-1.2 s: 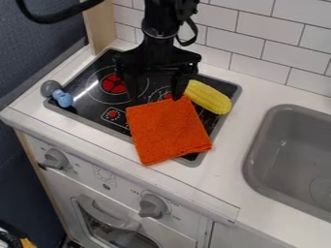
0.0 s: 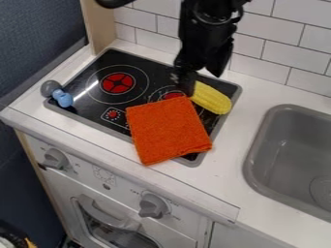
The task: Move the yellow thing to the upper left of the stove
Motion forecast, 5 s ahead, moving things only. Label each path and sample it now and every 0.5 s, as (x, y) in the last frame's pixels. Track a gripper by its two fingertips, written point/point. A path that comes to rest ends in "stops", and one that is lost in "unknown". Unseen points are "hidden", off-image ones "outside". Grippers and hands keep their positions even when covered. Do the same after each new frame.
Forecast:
yellow toy corn cob: (206, 97) (206, 97) (206, 97) (209, 96) (208, 86) (199, 74) (163, 62) (127, 50) (113, 55) (113, 65) (113, 66)
black robot gripper: (189, 96)/(217, 77) (199, 100)/(224, 81) (201, 109)/(226, 92) (204, 112)/(223, 98) (200, 101)/(221, 88) (188, 88)/(213, 77) (152, 77)/(177, 68) (117, 66)/(141, 60) (103, 70)/(127, 64) (103, 79)/(129, 72) (100, 81)/(130, 74)

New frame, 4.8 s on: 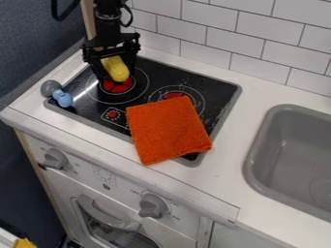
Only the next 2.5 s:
black robot gripper: (101, 79)/(131, 72) (96, 69)/(127, 61) (94, 57)/(125, 49) stops

